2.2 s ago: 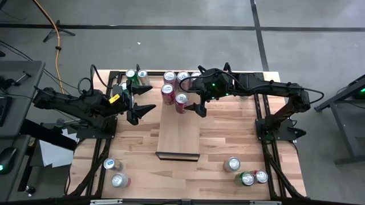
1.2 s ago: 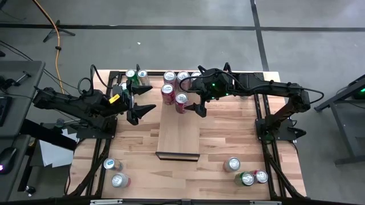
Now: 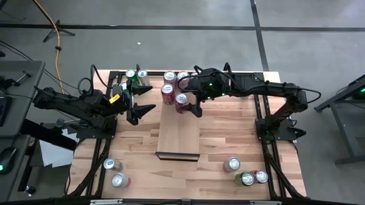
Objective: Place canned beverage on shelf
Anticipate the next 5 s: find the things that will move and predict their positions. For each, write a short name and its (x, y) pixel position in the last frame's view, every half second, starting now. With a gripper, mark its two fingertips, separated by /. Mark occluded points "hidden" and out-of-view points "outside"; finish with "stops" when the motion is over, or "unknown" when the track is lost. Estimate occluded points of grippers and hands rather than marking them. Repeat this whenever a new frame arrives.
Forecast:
robot's right gripper: (179, 108)/(181, 93) (177, 113)/(178, 98) (178, 114)/(178, 99) (178, 110)/(178, 94) (179, 109)/(180, 94) (178, 109)/(180, 95) (178, 107)/(180, 97) (182, 103)/(190, 94) (183, 98)/(194, 93) (181, 101)/(194, 94) (184, 104)/(192, 90)

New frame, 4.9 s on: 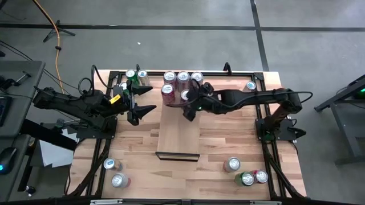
robot's right gripper: (183, 104)/(192, 92) (187, 104)/(189, 88) (187, 104)/(186, 89) (186, 106)/(185, 92) (185, 103)/(186, 92) (186, 98)/(195, 90) (187, 98)/(197, 91) (188, 99)/(197, 92) (188, 101)/(197, 92) (187, 102)/(197, 90) (190, 104)/(193, 87)

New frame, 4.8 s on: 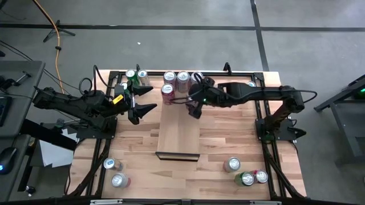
robot's right gripper: (186, 103)/(194, 88) (193, 93)/(198, 78) (195, 96)/(195, 80) (195, 103)/(190, 88) (196, 107)/(191, 93) (194, 107)/(191, 97) (188, 99)/(193, 89) (186, 98)/(195, 91) (184, 98)/(195, 91) (184, 100)/(194, 92) (185, 102)/(194, 93)

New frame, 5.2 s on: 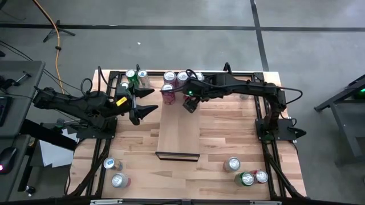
robot's left gripper: (155, 91)/(157, 104) (155, 91)/(157, 104) (155, 90)/(157, 104) (155, 91)/(157, 103) (155, 90)/(157, 103) (154, 97)/(156, 101) (155, 103)/(155, 103) (154, 95)/(154, 95) (157, 98)/(157, 98) (163, 98)/(163, 98) (162, 97)/(162, 97)
robot's right gripper: (189, 101)/(198, 91) (200, 100)/(209, 88) (216, 105)/(226, 94) (219, 103)/(229, 96) (207, 98)/(212, 95) (202, 97)/(202, 97) (197, 98)/(197, 98) (191, 101)/(191, 101) (196, 98)/(196, 98) (194, 96)/(194, 96) (191, 96)/(191, 96)

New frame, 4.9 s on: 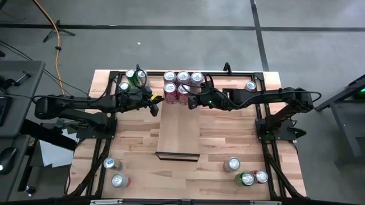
robot's left gripper: (162, 97)/(162, 97) (160, 94)/(160, 94) (150, 83)/(150, 83) (147, 86)/(147, 86) (152, 100)/(152, 100) stops
robot's right gripper: (191, 96)/(191, 96) (191, 96)/(191, 96) (190, 95)/(190, 95) (201, 98)/(201, 98) (214, 98)/(214, 98) (210, 99)/(212, 94) (212, 117)/(211, 104) (229, 148)/(223, 137) (261, 179)/(262, 161) (258, 188)/(259, 169) (261, 185)/(262, 166)

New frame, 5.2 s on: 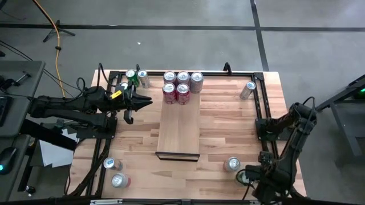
maroon soda can: hidden hidden hidden hidden (228, 145) (218, 140) (202, 132) (195, 128) (193, 126) (184, 118) (172, 113)
robot's left gripper: (152, 99)/(152, 99) (152, 99)/(152, 99) (152, 98)/(152, 98) (152, 96)/(152, 96) (152, 96)/(152, 96) (159, 104)/(159, 106) (177, 115)/(175, 129) (195, 122)/(194, 137) (196, 123)/(195, 131) (178, 112)/(179, 121) (173, 110)/(173, 118)
robot's right gripper: (262, 184)/(263, 166) (261, 185)/(260, 167) (260, 183)/(259, 168) (263, 171)/(264, 158) (247, 154)/(249, 142) (216, 135)/(218, 123) (206, 134)/(206, 121) (200, 132)/(201, 119) (200, 132)/(200, 119) (211, 128)/(213, 110) (207, 125)/(213, 111)

